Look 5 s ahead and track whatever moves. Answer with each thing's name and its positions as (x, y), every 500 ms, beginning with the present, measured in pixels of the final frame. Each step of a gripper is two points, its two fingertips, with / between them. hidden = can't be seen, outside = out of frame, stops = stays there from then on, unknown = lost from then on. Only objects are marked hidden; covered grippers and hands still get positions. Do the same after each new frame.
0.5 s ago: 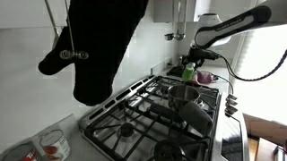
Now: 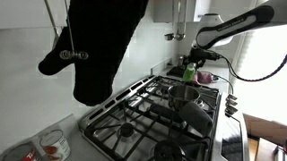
green bottle: (189, 73) (186, 73) (183, 73) hidden hidden hidden hidden hidden hidden hidden hidden
gripper: (194, 71)/(185, 70) (188, 70)/(179, 70) (186, 72)/(176, 72) (191, 74)/(180, 75) (195, 66)/(184, 67) (194, 61)/(183, 64) (195, 57)/(184, 61) (195, 56)/(183, 60) (195, 59)/(184, 62) (194, 66)/(183, 67) (197, 67)/(186, 66)

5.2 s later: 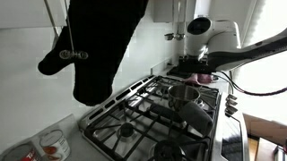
green bottle: hidden hidden (204, 68) (208, 69) (214, 69) (214, 70) (215, 71) (215, 72) (213, 74) (212, 77) (212, 77)
gripper: (196, 67)/(185, 66) (196, 67)/(185, 66) (205, 67)/(194, 66) (214, 67)/(204, 64) (219, 67)/(210, 63) (219, 68)/(210, 63) (222, 70)/(213, 66) (220, 71)/(212, 66) (217, 74)/(211, 69) (216, 76)/(209, 71) (218, 71)/(210, 65)

